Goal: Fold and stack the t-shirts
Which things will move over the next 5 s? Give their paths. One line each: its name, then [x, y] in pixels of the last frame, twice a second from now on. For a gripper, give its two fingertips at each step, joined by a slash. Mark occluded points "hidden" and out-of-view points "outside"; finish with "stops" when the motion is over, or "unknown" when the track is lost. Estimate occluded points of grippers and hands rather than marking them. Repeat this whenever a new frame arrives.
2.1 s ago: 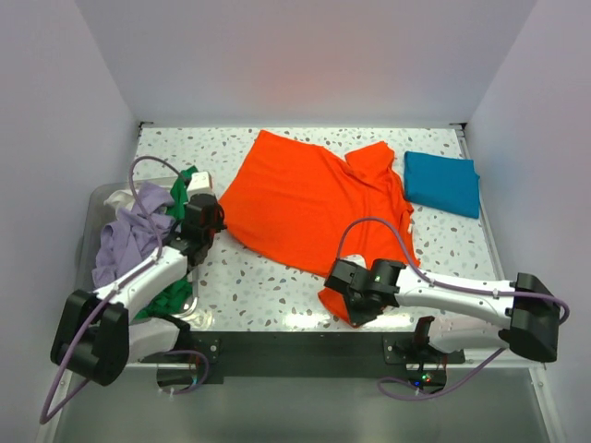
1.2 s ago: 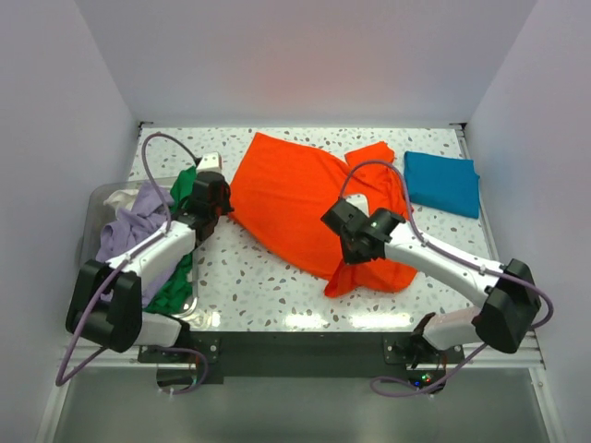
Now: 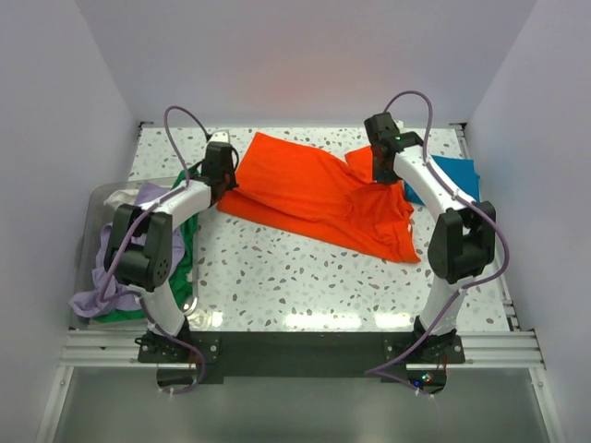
robot's left gripper: [227, 180]/[227, 180] [229, 175]/[230, 175] [228, 176]/[253, 175] [242, 205]/[266, 204] [222, 201]/[246, 198] [233, 192]/[258, 190] [237, 203]/[261, 200] [233, 199]/[256, 195] stops
robot's right gripper: [389, 182]/[389, 182] [396, 181]/[396, 181] [383, 188]/[412, 188] [385, 230]/[414, 232] [381, 238]/[410, 241] [371, 254]/[396, 258] [375, 255]/[401, 261] [377, 259]/[397, 264] [384, 265]/[390, 266] [393, 257]/[394, 257] [387, 263]/[403, 264]

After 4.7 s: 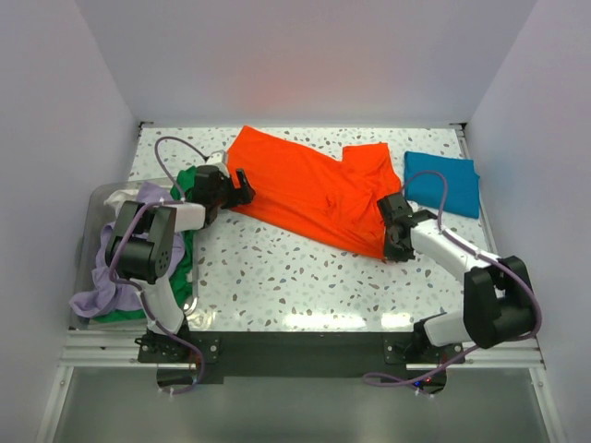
orange t-shirt: [317, 193] [317, 193] [317, 193] [313, 197] [309, 207] [308, 210] [308, 214] [309, 223] [312, 232] stops
robot's left gripper: [230, 197]/[253, 193] [228, 198]/[252, 195] [242, 194]/[267, 193] [241, 201]/[266, 199] [245, 226]/[271, 225] [244, 216]/[271, 215] [240, 228]/[267, 226] [244, 242]/[270, 240] [241, 253]/[268, 251] [236, 191]/[266, 190] [225, 182]/[254, 180]
robot's right gripper: [395, 260]/[395, 260] [382, 259]/[405, 260] [339, 238]/[359, 238] [339, 245]/[358, 246] [361, 278]/[382, 280] [345, 246]/[366, 248] [338, 248]/[358, 250] [354, 275]/[376, 280] [359, 261]/[382, 267] [354, 171]/[373, 174] [369, 166]/[382, 169]

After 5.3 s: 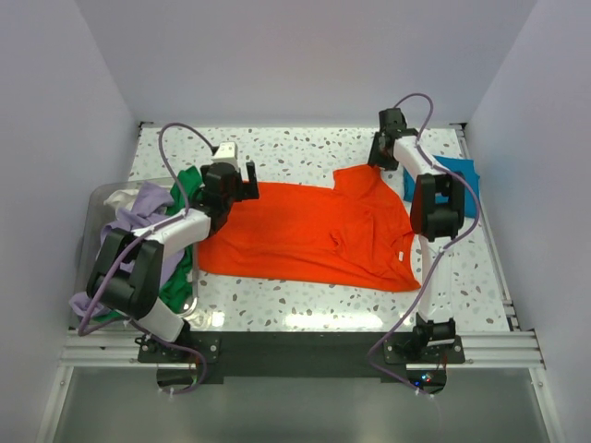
orange t-shirt: [312, 232] [312, 232] [314, 230] [317, 228] [318, 227] [318, 227] [318, 227] [321, 220] [326, 209] [325, 214] [326, 223]
robot's left gripper: [225, 184]/[254, 182] [225, 184]/[254, 182] [221, 179]/[250, 177] [213, 170]/[238, 168] [225, 161]/[240, 161] [230, 164]/[240, 164] [234, 164]/[234, 164] [238, 163]/[238, 163] [236, 148]/[236, 148] [231, 160]/[231, 160] [221, 181]/[221, 181]
robot's right gripper: [373, 166]/[385, 169] [374, 167]/[380, 168] [390, 170]/[390, 170] [406, 176]/[406, 176] [404, 175]/[404, 175] [403, 174]/[403, 174] [399, 174]/[399, 174] [396, 142]/[396, 142] [394, 137]/[394, 137] [408, 159]/[408, 159] [415, 188]/[415, 188]

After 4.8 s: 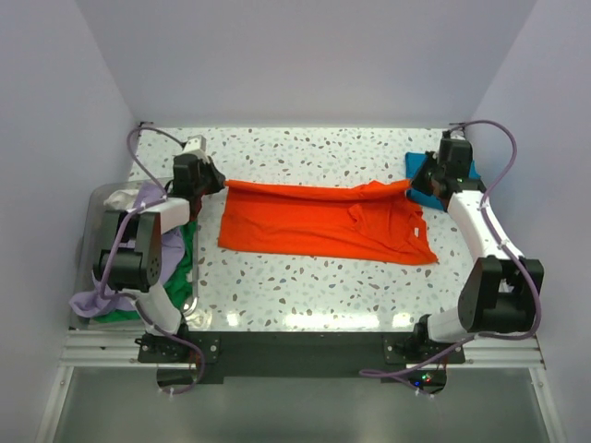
robot's left gripper: [223, 176]/[223, 176] [218, 189]/[220, 188] [216, 197]/[235, 194] [228, 195]/[247, 194] [231, 197]/[251, 196] stops
robot's right gripper: [412, 181]/[412, 181] [417, 205]/[417, 205] [404, 213]/[419, 220] [369, 194]/[383, 198] [364, 201]/[376, 203] [371, 211]/[372, 212] [367, 217]/[367, 217] [366, 243]/[368, 243] [361, 234]/[380, 235] [364, 239]/[378, 240] [363, 239]/[373, 240]

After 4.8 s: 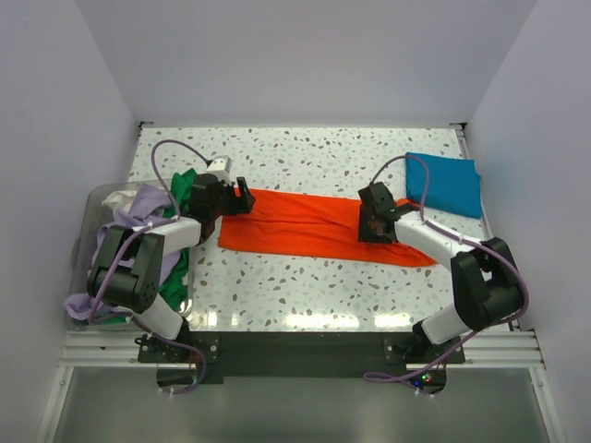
robot's left gripper: [233, 199]/[254, 199] [233, 199]/[254, 199] [233, 199]/[254, 199] [233, 199]/[254, 199] [233, 199]/[254, 199] [233, 198]/[255, 198] [247, 196]/[266, 197] [241, 194]/[261, 192] [233, 197]/[254, 195] [230, 198]/[252, 195] [226, 200]/[248, 197]
robot's right gripper: [363, 238]/[376, 239] [362, 240]/[371, 241] [363, 245]/[366, 245] [357, 248]/[357, 248] [352, 248]/[352, 248] [343, 241]/[354, 241] [380, 199]/[397, 204] [392, 205]/[408, 210] [392, 202]/[405, 207] [397, 216]/[397, 216] [401, 214]/[408, 217]

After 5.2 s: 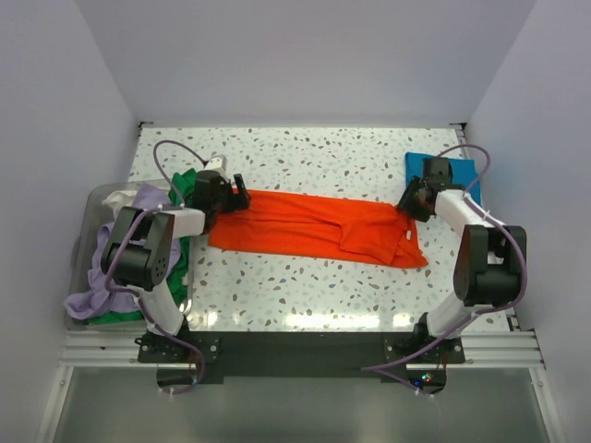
orange t-shirt: [319, 228] [319, 228] [319, 228] [319, 228] [319, 228] [318, 227] [314, 221] [311, 215] [313, 224] [319, 233] [326, 237]
robot's left gripper: [227, 200]/[249, 197] [231, 189]/[253, 186] [226, 192]/[247, 188] [227, 193]/[249, 188] [233, 187]/[257, 185] [241, 206]/[263, 204] [232, 219]/[255, 216] [245, 235]/[268, 235] [257, 260]/[279, 263] [284, 284]/[304, 292] [314, 296]/[332, 309]
robot's right gripper: [399, 210]/[410, 216] [395, 204]/[402, 208] [405, 207]/[406, 207] [406, 206]/[416, 212] [396, 194]/[413, 202] [357, 214]/[373, 219] [345, 186]/[360, 190] [333, 168]/[349, 171] [322, 167]/[340, 170] [303, 167]/[323, 169] [300, 169]/[319, 170]

